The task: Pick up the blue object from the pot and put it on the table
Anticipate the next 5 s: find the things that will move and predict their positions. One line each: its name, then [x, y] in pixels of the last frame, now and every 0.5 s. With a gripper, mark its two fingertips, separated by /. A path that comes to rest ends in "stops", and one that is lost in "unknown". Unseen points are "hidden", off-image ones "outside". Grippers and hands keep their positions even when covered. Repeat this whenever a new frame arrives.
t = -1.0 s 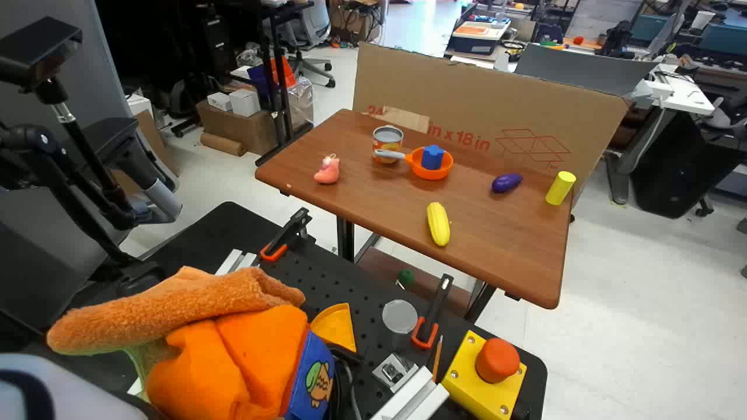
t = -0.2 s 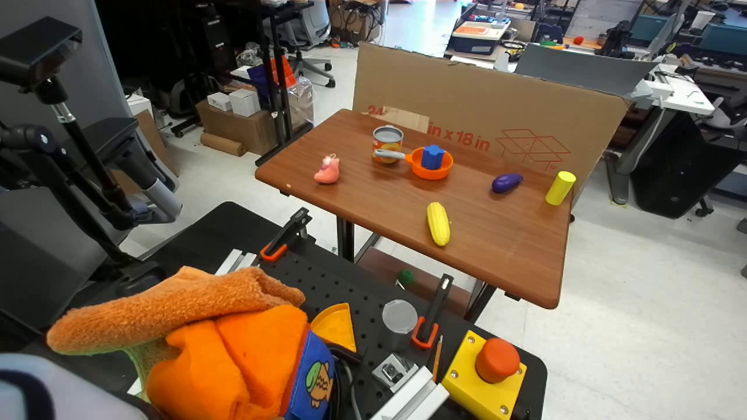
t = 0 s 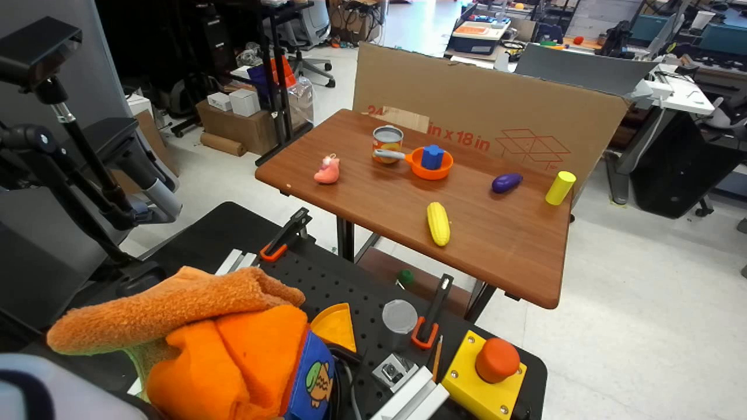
blue block: [433, 157] [433, 157] [433, 157] [433, 157] [433, 157] [433, 157] [433, 157] [433, 157] [428, 156] [423, 155] [463, 167]
gripper: outside outside [495, 79]/[444, 62] [453, 99]/[418, 75] [450, 120]/[421, 96] [452, 151]/[426, 128] [442, 158]/[417, 136] [443, 160]/[422, 142] [439, 158]/[428, 149] [432, 157]/[421, 148] [446, 127]/[431, 119]

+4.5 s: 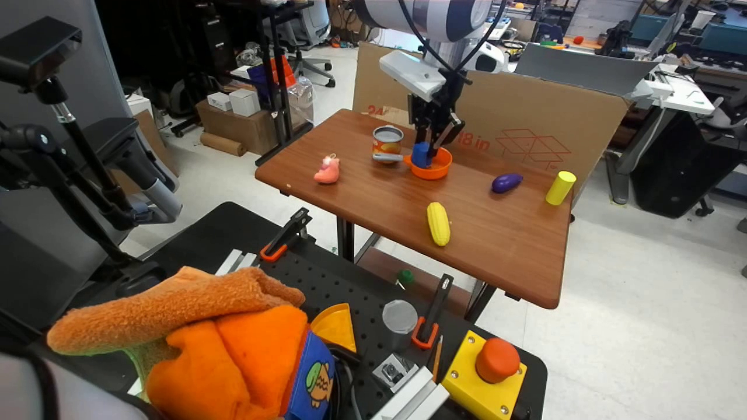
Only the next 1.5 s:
blue block: [423, 155] [466, 168] [510, 181] [551, 194]
gripper: [431, 157]/[420, 148] [448, 125]/[433, 117] [502, 134]/[485, 123] [567, 199]/[546, 187]

